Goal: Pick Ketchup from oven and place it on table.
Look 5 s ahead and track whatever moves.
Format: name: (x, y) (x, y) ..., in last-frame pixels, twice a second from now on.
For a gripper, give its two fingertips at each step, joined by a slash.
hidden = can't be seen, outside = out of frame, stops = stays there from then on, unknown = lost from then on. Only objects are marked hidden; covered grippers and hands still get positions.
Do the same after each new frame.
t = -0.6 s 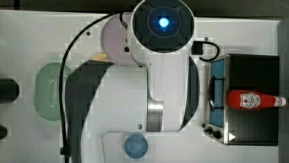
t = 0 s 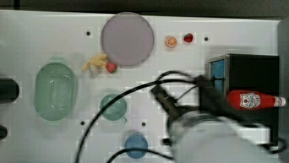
red ketchup bottle: (255, 100) (255, 100) (255, 99) (254, 99) (254, 99) (256, 98) (254, 91) (245, 82) (213, 60) hidden (160, 90)
gripper: (187, 122)/(164, 94) (232, 116)/(222, 87) (253, 122)/(248, 95) (260, 109)/(258, 85) (248, 110)/(247, 87) (251, 107)/(252, 90) (251, 109)/(251, 91) (246, 90)/(241, 71) (195, 63)/(182, 43) (149, 81)/(136, 69) (156, 91)/(147, 80)

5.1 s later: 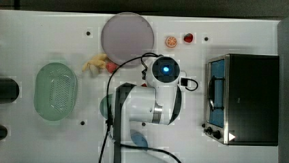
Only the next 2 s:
red ketchup bottle: (160, 90) (162, 94) (163, 97) stops
gripper: (160, 93)/(151, 81) (158, 101)/(146, 88) (154, 91)/(140, 77) (160, 65)/(140, 43) (178, 74)/(155, 45)

